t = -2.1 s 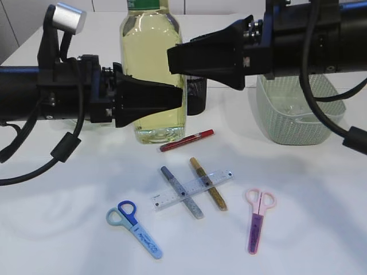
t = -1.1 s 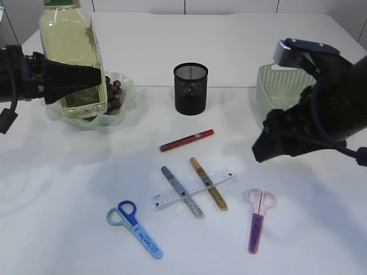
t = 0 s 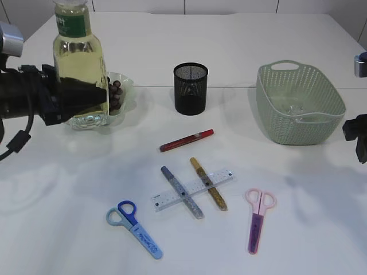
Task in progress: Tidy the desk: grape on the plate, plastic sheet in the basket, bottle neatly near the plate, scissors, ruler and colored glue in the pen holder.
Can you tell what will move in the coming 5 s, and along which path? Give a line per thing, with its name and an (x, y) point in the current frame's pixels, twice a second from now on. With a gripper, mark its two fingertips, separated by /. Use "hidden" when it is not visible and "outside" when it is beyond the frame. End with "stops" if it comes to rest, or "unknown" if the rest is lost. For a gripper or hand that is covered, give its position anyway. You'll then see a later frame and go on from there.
bottle of yellow drink: (81, 69) (88, 86) (94, 102) (101, 119) (99, 120) stops
robot's left gripper: (92, 83)/(102, 94) (96, 109)/(107, 119) (106, 127)/(117, 137) (105, 130)/(118, 138) (104, 126)/(120, 137) (99, 95)/(118, 108) (70, 24)/(91, 36) (25, 40)/(39, 43) outside outside outside/(2, 177)
robot's right gripper: (363, 159)/outside (363, 159)/outside (363, 159)/outside (363, 159)/outside (365, 161)/outside (366, 163)/outside (366, 163)/outside (366, 165)/outside outside (340, 188)/outside (310, 198)/(343, 190)

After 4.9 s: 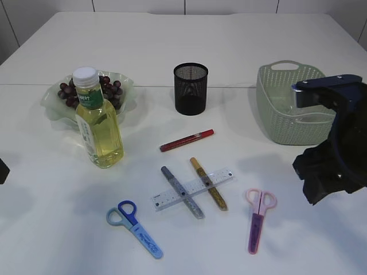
pink scissors: (258, 217) (258, 217) (258, 217) (258, 217) (258, 217) (258, 217) (259, 217) (263, 217) (261, 201) (236, 122) (219, 57)
robot's left gripper: outside/(2, 176) outside/(12, 172) outside/(13, 172) stops
robot's right gripper: (311, 199)/(344, 189) (284, 193)/(322, 200) (258, 209)/(291, 222) (243, 204)/(274, 214) (250, 206)/(280, 213) (250, 216)/(281, 222) (254, 217)/(273, 220) (258, 216)/(269, 218) (257, 201)/(267, 203) (228, 131)/(238, 132) (215, 42)/(222, 47)

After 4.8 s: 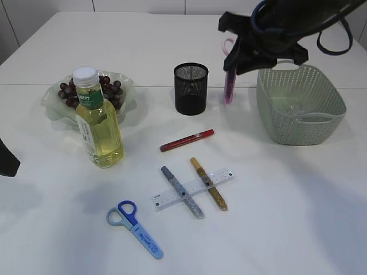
pink scissors: (231, 69) (207, 43) (199, 47) (196, 70) (194, 87) (194, 87) hidden hidden (194, 87) stops
robot's left gripper: outside/(13, 169) outside/(12, 172) outside/(11, 176) outside/(11, 176) outside/(11, 176) outside/(11, 176) outside/(12, 173) stops
robot's right gripper: (228, 68)/(237, 71) (204, 36)/(210, 40) (197, 39)/(203, 41) (192, 55)/(202, 58) (190, 37)/(202, 40) outside (165, 117)/(184, 110) (124, 202)/(145, 188) (123, 233)/(142, 218) (121, 227)/(141, 210) (121, 231)/(141, 214)

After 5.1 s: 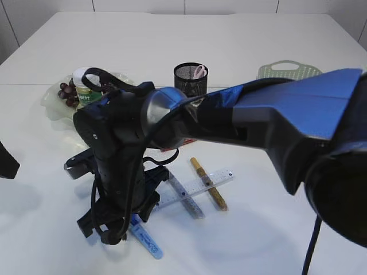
blue scissors: (133, 226) (130, 224) (127, 221) (120, 200) (154, 97) (191, 24) (190, 38) (190, 67) (191, 85) hidden hidden
robot's left gripper: outside/(13, 171) outside/(12, 172) outside/(12, 172) outside/(12, 172) outside/(12, 172) outside/(12, 172) outside/(3, 181) outside outside outside outside/(1, 179)
robot's right gripper: (123, 233)/(142, 217) (124, 237)/(143, 221) (128, 232)/(138, 224) (114, 201)/(125, 193) (148, 100)/(159, 100) (190, 18)/(197, 21) (187, 29)/(193, 30) (189, 44)/(196, 44) (188, 37)/(204, 36) (187, 66)/(202, 62) (191, 117)/(207, 108)

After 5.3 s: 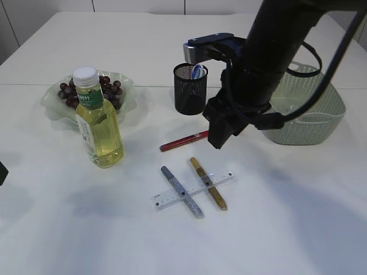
clear plastic ruler: (193, 190) (193, 190) (193, 190) (193, 190) (193, 190) (190, 191) (187, 192) (187, 190) (186, 187) (185, 183) (184, 114)
robot's left gripper: outside/(1, 178) outside/(4, 166) outside/(6, 160) outside/(7, 157) stops
robot's right gripper: (213, 142)/(229, 131) (237, 157)/(250, 142) (235, 182)/(230, 162) (217, 182)/(208, 162) (201, 184)/(192, 166) (195, 198)/(185, 180) (198, 197)/(188, 180) (198, 200)/(188, 182) (197, 196)/(189, 183) (195, 195)/(188, 183) (184, 124)/(183, 112)

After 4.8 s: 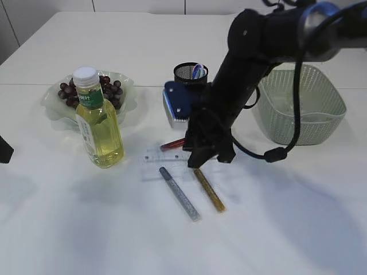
clear plastic ruler: (184, 156) (182, 72) (169, 33) (173, 33) (177, 42) (182, 58) (188, 76) (188, 76) (188, 76) (188, 76) hidden
robot's left gripper: outside/(7, 156) outside/(6, 158) outside/(6, 158) outside/(6, 158) outside/(6, 158) outside/(7, 157) outside/(6, 158) outside/(3, 166) stops
robot's right gripper: (194, 164)/(189, 151) (182, 76)/(185, 65) (167, 40)/(174, 32) (170, 36)/(178, 30) (173, 45)/(181, 39) (172, 46)/(183, 39) (174, 21)/(186, 20) (214, 35)/(230, 39) (207, 49)/(227, 51) (194, 141)/(213, 135) (193, 169)/(210, 164)

